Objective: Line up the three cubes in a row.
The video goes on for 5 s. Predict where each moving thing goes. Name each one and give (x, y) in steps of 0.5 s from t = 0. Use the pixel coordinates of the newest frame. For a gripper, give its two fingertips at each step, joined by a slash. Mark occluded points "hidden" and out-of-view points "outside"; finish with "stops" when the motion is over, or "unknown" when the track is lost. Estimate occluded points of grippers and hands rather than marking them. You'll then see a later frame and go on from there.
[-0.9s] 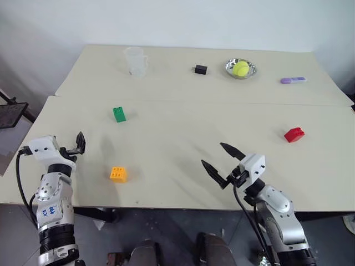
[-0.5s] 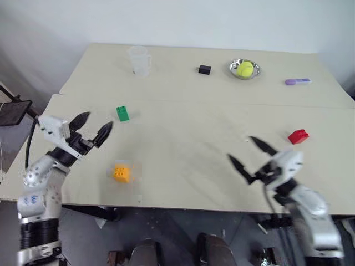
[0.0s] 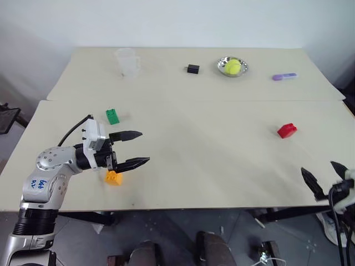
red toy brick: (287, 131) (290, 131) (282, 131) (220, 143) (200, 153) (200, 155) (200, 156) (201, 156) (202, 156) stops
green toy brick: (113, 116) (114, 116) (113, 116) (113, 116) (113, 116) (113, 116) (114, 115) (115, 115) (127, 111) (139, 107) (159, 129)
left gripper: (150, 158)/(143, 134) (158, 162)/(151, 137) (159, 163)/(150, 137) (151, 155)/(140, 133) (146, 156)/(133, 135) (137, 145)/(123, 131) (127, 125)/(111, 121) (124, 109)/(106, 114) (135, 110)/(121, 109) (145, 110)/(136, 104) (158, 131)/(154, 118)
right gripper: (301, 167)/(331, 161) (279, 129)/(300, 125) (276, 133)/(286, 128) (217, 148)/(221, 137) (200, 160)/(201, 146) (202, 165)/(203, 144) (205, 163)/(208, 137) (207, 161)/(211, 132) (213, 160)/(218, 131) (218, 159)/(225, 130) (229, 163)/(236, 135)

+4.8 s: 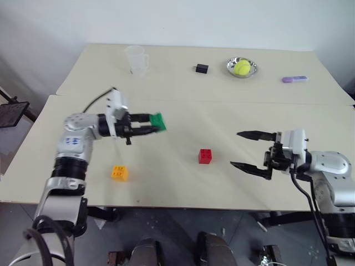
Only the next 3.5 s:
red toy brick: (205, 156) (202, 156) (199, 156) (201, 156) (198, 156) (200, 156) (200, 156) (197, 156)
green toy brick: (158, 122) (162, 138) (167, 154) (170, 153) (167, 154) (169, 153) (169, 153) (166, 154)
orange toy brick: (120, 173) (116, 175) (112, 177) (116, 175) (112, 178) (126, 162) (137, 151) (135, 151)
left gripper: (161, 129)/(156, 117) (154, 135)/(151, 119) (148, 142)/(146, 121) (87, 179)/(77, 162) (109, 193)/(106, 170) (130, 171)/(127, 154) (139, 157)/(137, 145) (119, 158)/(116, 137)
right gripper: (230, 162)/(236, 134) (228, 164)/(235, 136) (226, 166)/(234, 139) (197, 181)/(197, 149) (202, 187)/(201, 155) (211, 189)/(211, 158) (216, 186)/(218, 157) (227, 178)/(228, 149)

